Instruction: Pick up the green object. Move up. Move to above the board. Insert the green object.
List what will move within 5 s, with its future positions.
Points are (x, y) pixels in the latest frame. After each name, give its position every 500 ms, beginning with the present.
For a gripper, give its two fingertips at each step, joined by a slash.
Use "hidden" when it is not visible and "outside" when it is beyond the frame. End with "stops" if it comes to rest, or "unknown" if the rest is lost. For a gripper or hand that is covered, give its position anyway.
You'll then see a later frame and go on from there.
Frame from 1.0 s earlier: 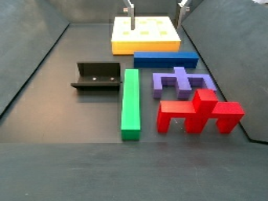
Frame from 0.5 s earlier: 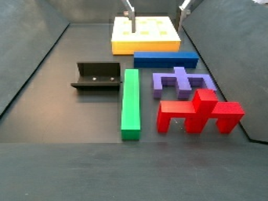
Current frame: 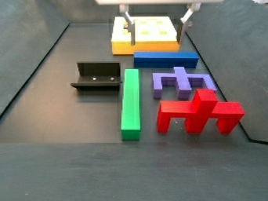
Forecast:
long green block: (131, 103) (131, 103) (131, 103) (131, 103) (131, 103) (131, 103) (132, 102) (132, 102) (130, 102) (127, 94) (126, 59)
gripper: (133, 42)/(176, 41) (121, 71)/(160, 69) (116, 84)/(153, 82) (112, 93)/(147, 92) (112, 96)/(145, 95) (114, 98)/(147, 97) (123, 98)/(138, 98) (124, 97)/(139, 96) (122, 96)/(137, 96) (119, 90)/(135, 90) (117, 53)/(136, 53)

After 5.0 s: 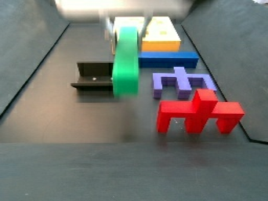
long green block: (126, 59) (128, 17) hidden hidden hidden hidden hidden (146, 3) (147, 11) (151, 18) (154, 21)
gripper: (117, 53)/(136, 53) outside outside outside outside outside outside outside (139, 8)/(149, 8) (145, 17)/(155, 17) (148, 19)/(158, 19)

